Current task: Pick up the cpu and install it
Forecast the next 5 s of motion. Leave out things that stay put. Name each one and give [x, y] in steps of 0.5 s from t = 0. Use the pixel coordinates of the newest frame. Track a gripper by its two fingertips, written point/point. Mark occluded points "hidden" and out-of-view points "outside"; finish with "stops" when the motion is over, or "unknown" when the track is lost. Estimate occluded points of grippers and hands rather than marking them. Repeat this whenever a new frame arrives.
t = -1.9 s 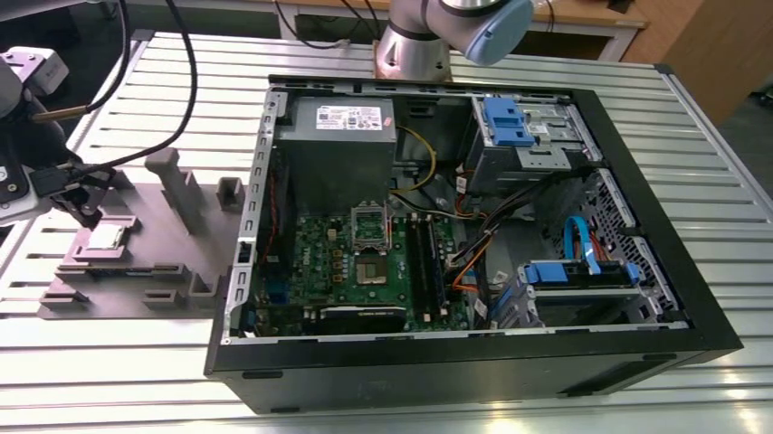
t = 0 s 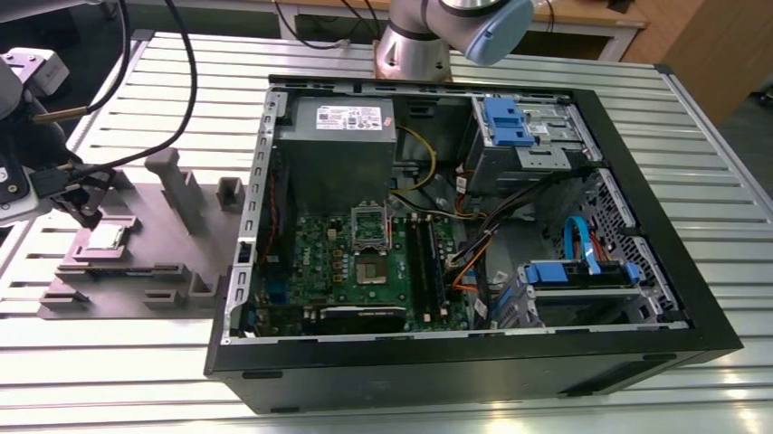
gripper: [98, 233]/[97, 233] [106, 234]/[90, 233] [115, 234]/[79, 232] [117, 233]/[76, 231] [121, 237]/[80, 235] [124, 241]/[83, 239] [126, 245]/[87, 243] stops

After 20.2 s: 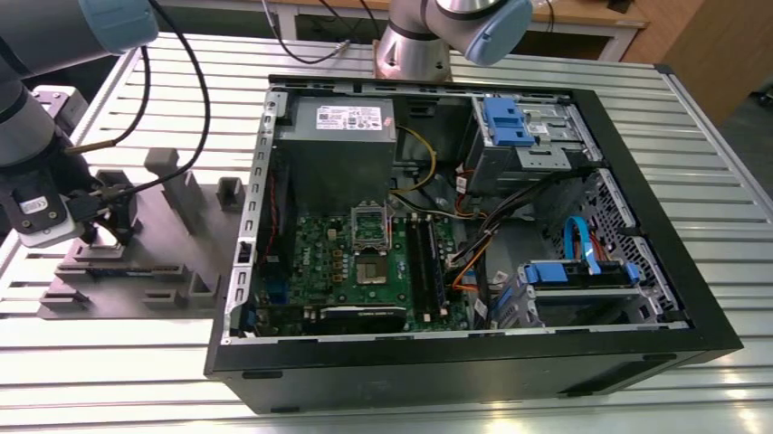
square silver CPU: [106, 236] [103, 233] [103, 233] [101, 231] [99, 229] [97, 226] [90, 219] [84, 213] [80, 209] stops
gripper: [128, 249]/[98, 248] [125, 246]/[95, 246] [125, 246]/[94, 246] [125, 246]/[94, 246] [124, 245]/[93, 245] [119, 239]/[88, 239] [113, 232]/[81, 232] [107, 225]/[74, 225] stops

